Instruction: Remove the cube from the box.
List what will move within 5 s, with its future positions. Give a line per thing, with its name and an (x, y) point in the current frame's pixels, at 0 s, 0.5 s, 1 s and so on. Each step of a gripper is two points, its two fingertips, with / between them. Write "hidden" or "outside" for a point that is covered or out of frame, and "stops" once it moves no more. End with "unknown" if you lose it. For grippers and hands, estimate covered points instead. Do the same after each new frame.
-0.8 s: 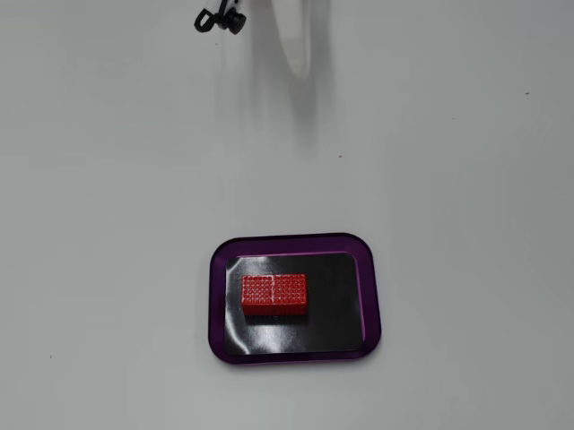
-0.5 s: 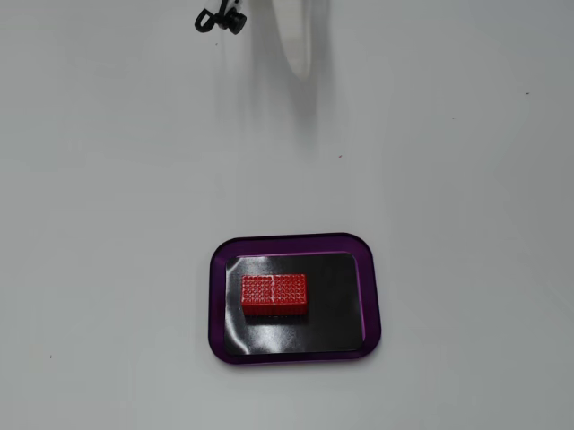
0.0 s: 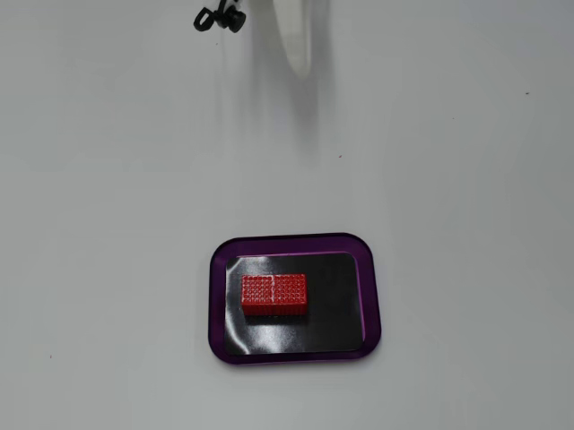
red block: (274, 295) (274, 295) (274, 295) (274, 295) (274, 295) (268, 296) (262, 298) (259, 298) (260, 294) (262, 290) (239, 128)
white robot gripper: (300, 74)/(305, 75) (250, 41)/(257, 49) (263, 165)/(267, 159) (275, 289)/(277, 268) (316, 308)/(313, 273) (296, 317)/(295, 278) (277, 327)/(278, 282) (265, 330)/(267, 285) (264, 325)/(266, 287) (264, 319)/(265, 288) (242, 155)/(248, 129)

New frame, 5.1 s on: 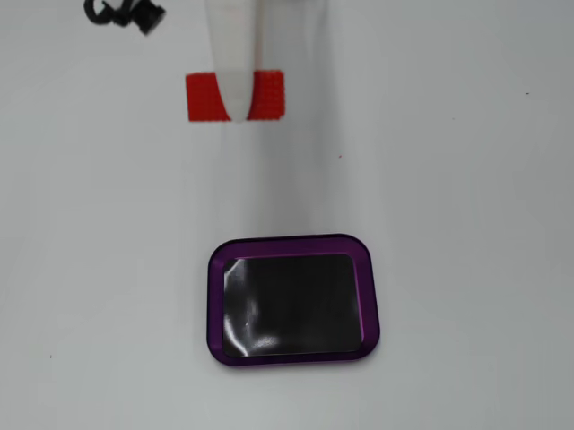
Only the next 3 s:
red block: (235, 96) (255, 87) (267, 78) (265, 71) (358, 168) (397, 200) (397, 200)
white robot gripper: (238, 122)/(245, 97) (260, 107)/(261, 88) (274, 93)/(270, 80) (272, 83)/(268, 76) (271, 79)/(265, 87) (186, 16)/(201, 37) (229, 65)/(255, 76)

